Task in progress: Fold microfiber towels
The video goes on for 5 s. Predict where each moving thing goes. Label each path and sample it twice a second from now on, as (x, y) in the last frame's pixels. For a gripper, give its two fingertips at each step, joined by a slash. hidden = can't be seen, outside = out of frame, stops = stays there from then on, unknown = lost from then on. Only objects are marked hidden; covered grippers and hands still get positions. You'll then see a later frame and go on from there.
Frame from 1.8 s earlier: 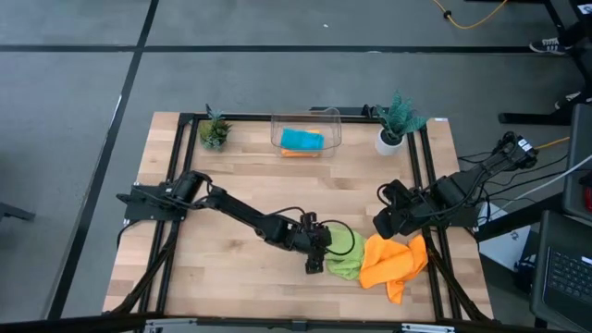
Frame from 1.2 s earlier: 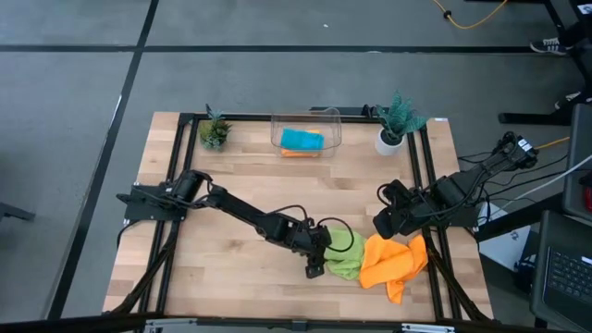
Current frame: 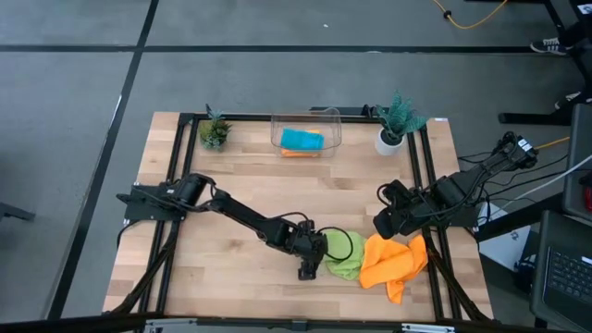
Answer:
green microfiber towel: (341, 253) (341, 253) (340, 253) (339, 253) (334, 253) (324, 251) (311, 244) (308, 242) stops
robot's left gripper: (318, 247)/(319, 262) (320, 255)/(319, 271) (318, 251)/(318, 264) (316, 255)/(316, 255) (306, 239)/(306, 239) (293, 232)/(293, 232) (281, 218)/(281, 218) stops
robot's right gripper: (376, 219)/(385, 211) (376, 219)/(385, 211) (376, 219)/(385, 211) (376, 219)/(385, 211) (360, 229)/(366, 218) (322, 256)/(325, 242) (326, 254)/(329, 240) (330, 253)/(333, 239) (337, 252)/(343, 241) (333, 248)/(336, 241) (333, 244)/(335, 240)

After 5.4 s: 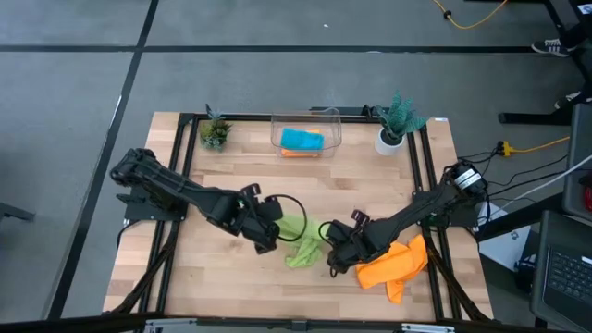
green microfiber towel: (304, 240) (290, 218) (286, 268) (281, 267) (274, 234) (275, 241) stops
robot's left gripper: (274, 217)/(274, 217) (245, 211)/(245, 211) (239, 274)/(239, 274) (233, 238)/(233, 238) (229, 208)/(229, 208) (238, 236)/(238, 236) (237, 263)/(237, 263) (242, 272)/(243, 275) (235, 275)/(238, 284) (234, 276)/(236, 283) (243, 270)/(239, 281)
robot's right gripper: (338, 239)/(338, 238) (339, 200)/(339, 200) (333, 252)/(333, 252) (319, 222)/(319, 222) (306, 192)/(306, 192) (308, 221)/(308, 221) (318, 242)/(318, 242) (318, 253)/(318, 249) (334, 266)/(334, 254) (319, 259)/(320, 247) (288, 249)/(291, 239)

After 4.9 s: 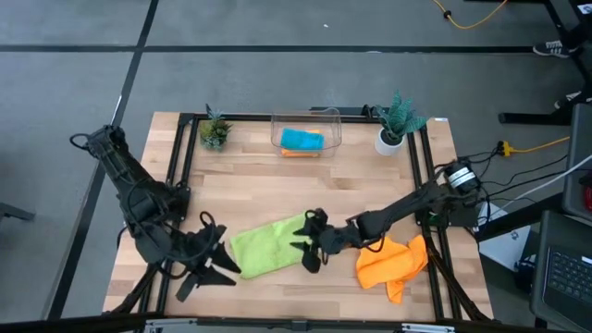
green microfiber towel: (274, 245) (274, 245) (265, 219) (266, 216) (267, 212) (272, 219) (278, 228) (285, 238) stops
robot's left gripper: (241, 274)/(236, 284) (243, 269)/(239, 280) (244, 268)/(240, 278) (247, 261)/(244, 272) (253, 251)/(251, 262) (253, 251)/(251, 262) (264, 265)/(262, 275) (280, 290)/(278, 299) (285, 280)/(280, 290) (287, 275)/(283, 287) (286, 285)/(286, 297)
robot's right gripper: (291, 247)/(294, 237) (297, 237)/(300, 227) (281, 196)/(284, 187) (246, 219)/(248, 209) (246, 261)/(248, 251) (298, 291)/(297, 281) (318, 290)/(317, 277) (353, 271)/(354, 257) (372, 302)/(374, 291) (326, 303)/(321, 290) (324, 292)/(321, 279)

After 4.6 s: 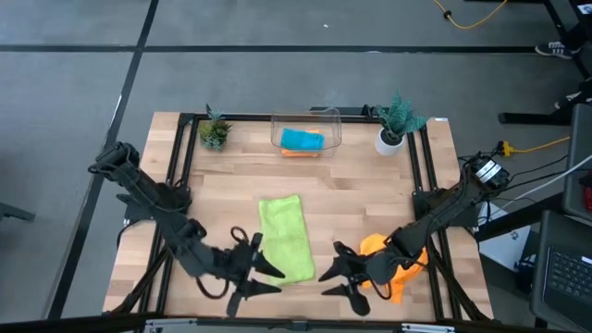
green microfiber towel: (286, 240) (286, 240) (286, 240) (286, 240) (286, 240) (286, 240) (286, 240) (286, 240) (287, 241) (286, 260) (284, 283)
robot's left gripper: (285, 277)/(282, 289) (286, 290)/(287, 301) (287, 288)/(289, 305) (286, 291)/(287, 308) (284, 285)/(285, 300) (280, 279)/(281, 294) (276, 278)/(278, 293) (275, 278)/(277, 292) (274, 279)/(275, 284) (277, 306)/(277, 306) (275, 318)/(275, 318)
robot's right gripper: (323, 296)/(320, 284) (323, 291)/(320, 278) (324, 290)/(321, 278) (320, 296)/(316, 276) (314, 287)/(311, 269) (310, 291)/(305, 274) (313, 289)/(309, 272) (315, 283)/(312, 269) (312, 279)/(311, 272) (316, 290)/(316, 290) (317, 295)/(317, 295)

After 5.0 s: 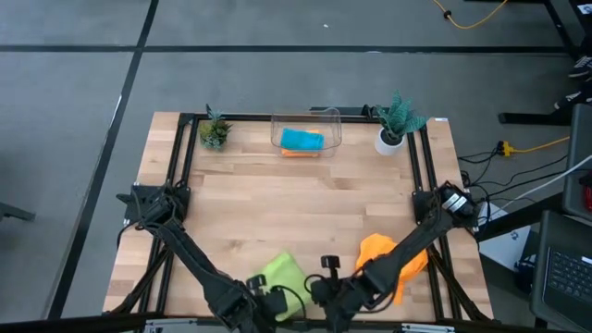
green microfiber towel: (284, 283) (281, 282) (278, 280) (277, 281) (276, 282) (273, 280) (272, 270) (266, 243) (269, 240) stops
robot's left gripper: (275, 318)/(275, 318) (261, 298)/(261, 298) (256, 288)/(256, 288) (251, 277)/(254, 282) (255, 286)/(259, 296) (260, 312)/(263, 323) (260, 313)/(263, 324) (259, 311)/(262, 322) (246, 288)/(248, 299) (212, 233)/(216, 240) (252, 256)/(250, 263)
robot's right gripper: (317, 295)/(317, 295) (297, 271)/(297, 271) (291, 262)/(291, 261) (289, 261)/(290, 252) (301, 287)/(298, 277) (291, 298)/(287, 288) (278, 289)/(275, 280) (265, 249)/(266, 241) (277, 239)/(278, 231) (286, 236)/(287, 227) (288, 236)/(290, 227)

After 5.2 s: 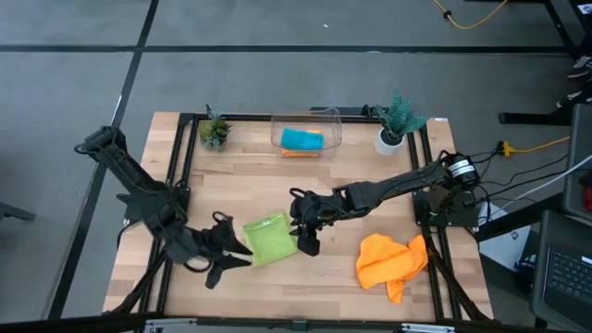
green microfiber towel: (270, 240) (270, 240) (270, 240) (270, 240) (270, 240) (271, 239) (271, 239) (271, 239) (271, 239) (271, 240) (269, 252)
robot's left gripper: (253, 256)/(252, 265) (240, 252)/(241, 260) (251, 250)/(253, 266) (259, 254)/(260, 270) (258, 263)/(259, 279) (259, 260)/(260, 275) (261, 260)/(262, 275) (261, 258)/(262, 273) (258, 257)/(261, 270) (257, 260)/(258, 264) (257, 274)/(257, 274)
robot's right gripper: (290, 236)/(292, 227) (293, 236)/(293, 227) (291, 248)/(290, 232) (291, 266)/(287, 249) (291, 264)/(288, 248) (292, 264)/(289, 248) (292, 263)/(289, 247) (295, 263)/(291, 247) (295, 263)/(292, 248) (295, 255)/(294, 251) (298, 266)/(298, 266)

